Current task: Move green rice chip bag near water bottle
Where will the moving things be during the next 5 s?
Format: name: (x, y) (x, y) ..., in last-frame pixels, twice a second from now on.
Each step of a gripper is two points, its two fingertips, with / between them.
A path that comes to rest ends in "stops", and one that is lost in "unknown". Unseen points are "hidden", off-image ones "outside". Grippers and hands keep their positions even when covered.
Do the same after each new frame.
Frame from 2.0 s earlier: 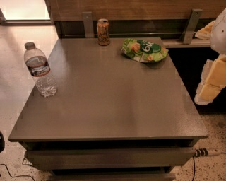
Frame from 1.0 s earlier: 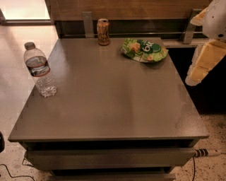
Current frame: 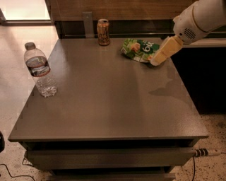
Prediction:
green rice chip bag: (144, 51) (144, 51) (144, 51) (144, 51) (144, 51) (144, 50) (142, 50) stops
robot gripper: (153, 63)/(173, 20) (146, 60)/(168, 21) (141, 58)/(162, 23) (139, 59)/(159, 27) (138, 61)/(155, 33) (136, 60)/(147, 39) (135, 57)/(140, 46) (134, 56)/(138, 48) stops

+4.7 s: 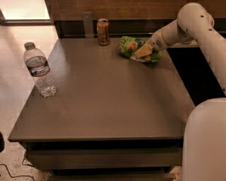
green rice chip bag: (140, 50) (140, 50) (140, 50) (140, 50) (140, 50) (139, 47) (139, 45) (138, 42) (137, 43) (118, 58) (102, 75)
robot gripper: (134, 56)/(137, 48) (134, 56)/(137, 48) (134, 56)/(137, 48) (134, 56)/(137, 48) (134, 56)/(137, 48) (134, 53)/(137, 46) (134, 51)/(137, 43) (133, 48)/(137, 41) (131, 50)/(135, 42) (114, 65)/(117, 57) (98, 82)/(102, 74)

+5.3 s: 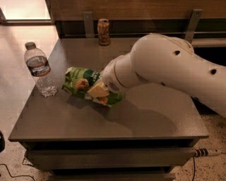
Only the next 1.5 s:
green rice chip bag: (93, 87) (85, 97) stops
robot gripper: (88, 94)/(92, 86) (79, 104)/(84, 96) (79, 104)/(84, 94) (78, 104)/(84, 93)

